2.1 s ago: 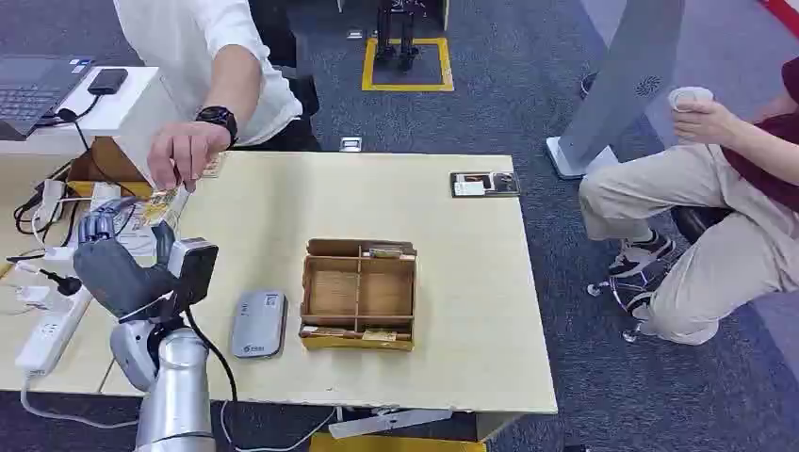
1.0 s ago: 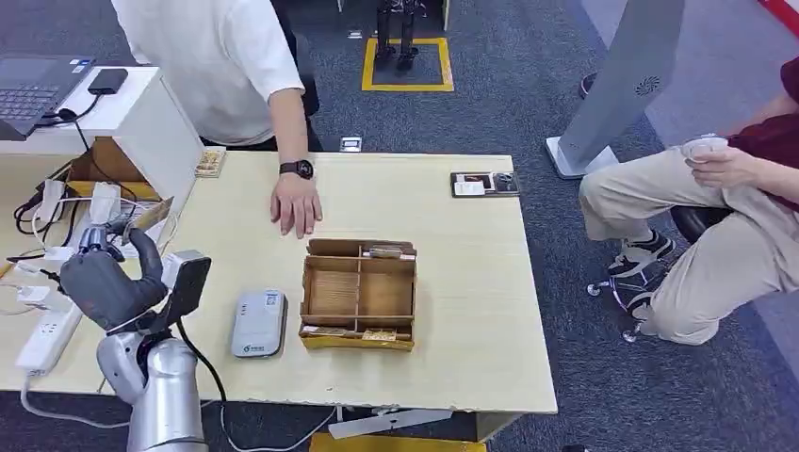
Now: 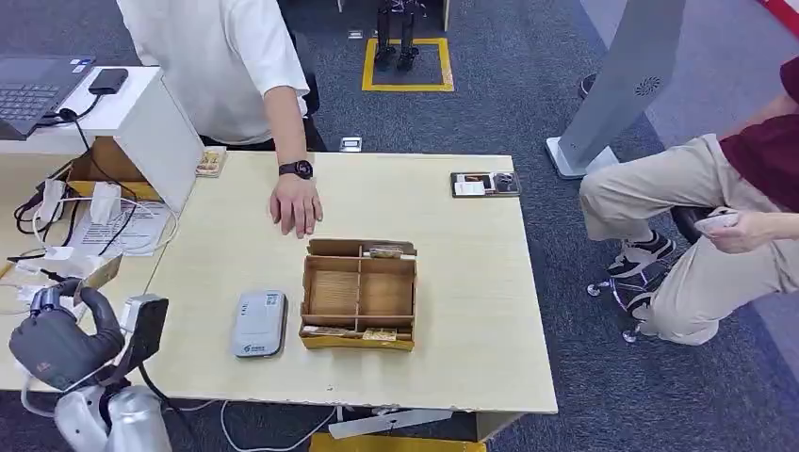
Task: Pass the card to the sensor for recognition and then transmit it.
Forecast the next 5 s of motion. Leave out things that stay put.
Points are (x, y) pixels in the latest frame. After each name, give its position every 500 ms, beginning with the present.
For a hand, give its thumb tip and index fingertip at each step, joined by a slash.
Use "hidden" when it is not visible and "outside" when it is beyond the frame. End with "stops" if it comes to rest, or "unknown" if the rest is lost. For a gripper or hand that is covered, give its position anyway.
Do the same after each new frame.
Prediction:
gold card: (101, 275) (105, 298) (121, 312) (135, 312) (154, 308) (181, 310) (198, 320) (208, 328) (215, 337) (229, 337) (243, 336)
white paper cup: (722, 227) (713, 235) (709, 232) (714, 221) (714, 218) (707, 222) stops
robot hand: (86, 291)/(79, 286) (92, 312)/(85, 306) (107, 325)/(101, 320) (123, 323)/(117, 317) (143, 319)/(137, 312) (170, 319)/(164, 311) (187, 327)/(182, 318) (199, 334)/(195, 326) (212, 345)/(207, 336) (228, 350)/(223, 342) (245, 356)/(240, 347)
human hand, with wristwatch on the left: (275, 221)/(285, 234) (275, 221)/(285, 234) (275, 221)/(285, 234) (275, 221)/(285, 234) (275, 221)/(285, 234) (275, 221)/(285, 234) (275, 221)/(285, 234) (275, 221)/(285, 234) (275, 221)/(285, 234) (259, 250)/(268, 267) (243, 280)/(252, 301)
human hand on the right: (723, 210)/(705, 231) (714, 218)/(698, 240) (708, 216)/(694, 236) (714, 205)/(698, 224) (715, 202)/(697, 221) (709, 208)/(692, 226) (707, 212)/(690, 229) (707, 214)/(690, 231) stops

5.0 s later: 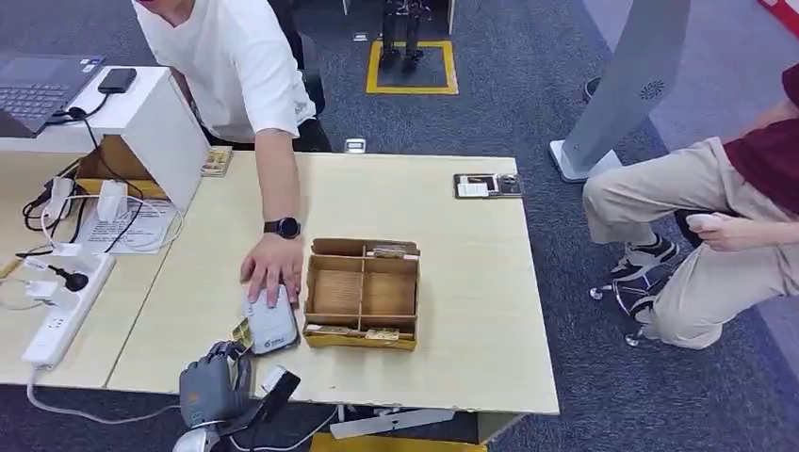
gold card: (243, 336) (250, 336) (250, 336) (198, 329) (166, 321) (162, 304) (166, 251) (186, 215) (222, 197) (246, 182) (246, 182)
gray card reader: (270, 318) (273, 316) (273, 316) (247, 321) stops
white paper cup: (707, 226) (710, 230) (720, 221) (736, 203) (738, 183) (728, 143) (721, 100) (722, 82) (723, 85) (724, 82) (737, 85)
robot hand: (245, 356)/(240, 347) (250, 357)/(246, 347) (248, 357)/(245, 347) (183, 347)/(175, 340) (148, 338)/(140, 334) (144, 323)/(136, 317) (151, 269)/(143, 262) (176, 232)/(166, 227) (212, 226)/(130, 192) (217, 226)/(117, 192) (215, 224)/(114, 194)
human hand, with wristwatch on the left: (243, 280)/(252, 301) (247, 280)/(256, 300) (247, 278)/(255, 300) (239, 275)/(241, 296) (227, 273)/(252, 289) (173, 268)/(194, 289) (182, 233)/(184, 252) (197, 200)/(200, 214) (232, 185)/(236, 194) (242, 166)/(246, 172) (196, 171)/(201, 177)
human hand on the right: (713, 214)/(694, 228) (717, 217)/(698, 231) (727, 206)/(708, 224) (738, 187)/(721, 205) (739, 168)/(721, 184) (737, 132)/(712, 142) (731, 88)/(703, 94) (734, 72)/(703, 77) (735, 74)/(703, 79) (742, 66)/(705, 76) (754, 67)/(718, 77)

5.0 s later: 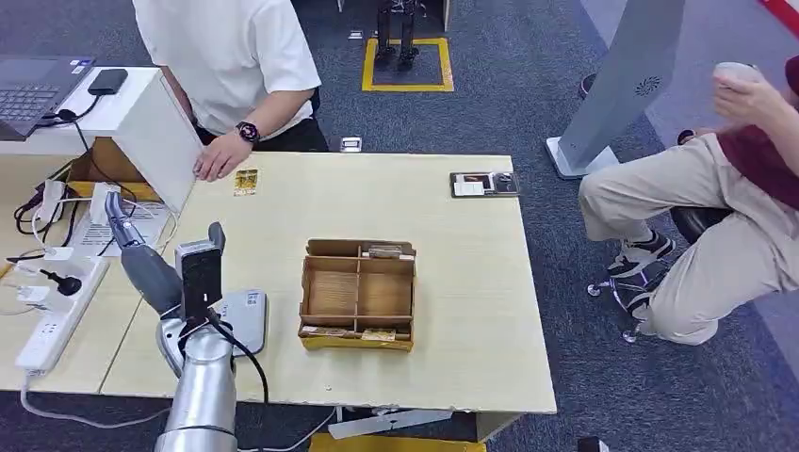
white paper cup: (737, 85) (785, 102) hidden hidden hidden (797, 120) (787, 136) (765, 154) (750, 167) (743, 172) (740, 172)
robot hand: (215, 224)/(114, 194) (200, 226)/(88, 201) (142, 240)/(4, 236) (145, 271)/(20, 288) (223, 307)/(122, 287) (301, 343)/(223, 286) (330, 353)/(276, 286) (331, 360)/(290, 291) (323, 357)/(282, 291) (317, 360)/(282, 296) (310, 359)/(281, 296)
human hand on the right: (754, 67)/(718, 77) (797, 87)/(768, 97) outside outside outside (797, 107)/(790, 116) (789, 120)/(764, 127) (784, 141)/(747, 152) (767, 154)/(737, 167) (755, 159)/(725, 171) (752, 159)/(721, 169)

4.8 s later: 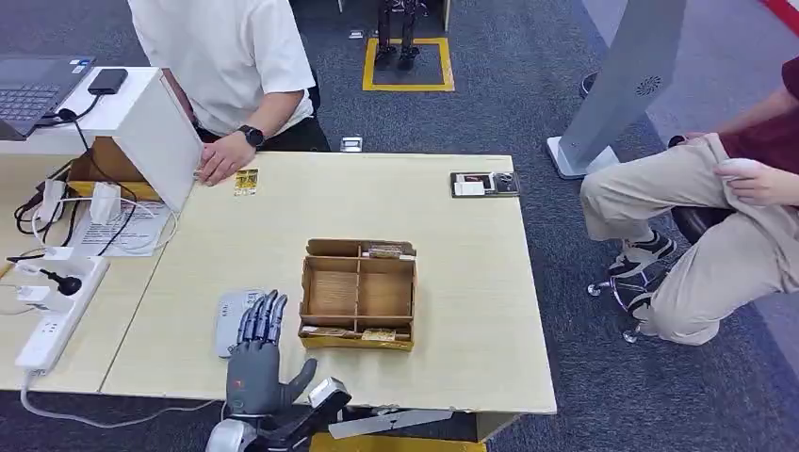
gold card: (328, 332) (328, 332) (328, 332) (328, 332) (328, 332) (328, 331) (326, 326) (310, 321) (260, 289) (210, 257) (208, 217)
white paper cup: (740, 174) (740, 169) (730, 153) (718, 147) (713, 149) (715, 149) (720, 146) (731, 125) (724, 102) (717, 79) (698, 72)
robot hand: (312, 361)/(283, 297) (307, 357)/(277, 293) (313, 354)/(281, 291) (325, 348)/(293, 284) (334, 342)/(312, 286) (329, 334)/(328, 310) (320, 329)/(323, 318) (300, 324)/(301, 314) (243, 296)/(242, 287) (186, 268)/(182, 260) (186, 231)/(180, 222)
human hand, with wristwatch on the left: (202, 160)/(201, 179) (202, 160)/(201, 179) (202, 160)/(201, 179) (202, 160)/(201, 179) (202, 160)/(201, 179) (202, 160)/(201, 178) (202, 159)/(201, 177) (205, 160)/(202, 179) (219, 177)/(217, 196) (232, 195)/(232, 212) (220, 207)/(215, 221)
human hand on the right: (753, 161)/(722, 172) (750, 156)/(720, 165) (738, 139)/(709, 146) (727, 134)/(698, 141) (722, 136)/(694, 144) (725, 136)/(696, 144) (733, 133)/(701, 141) (751, 112)/(714, 120) (743, 87)/(708, 98) (735, 62)/(702, 75) (715, 55)/(682, 66)

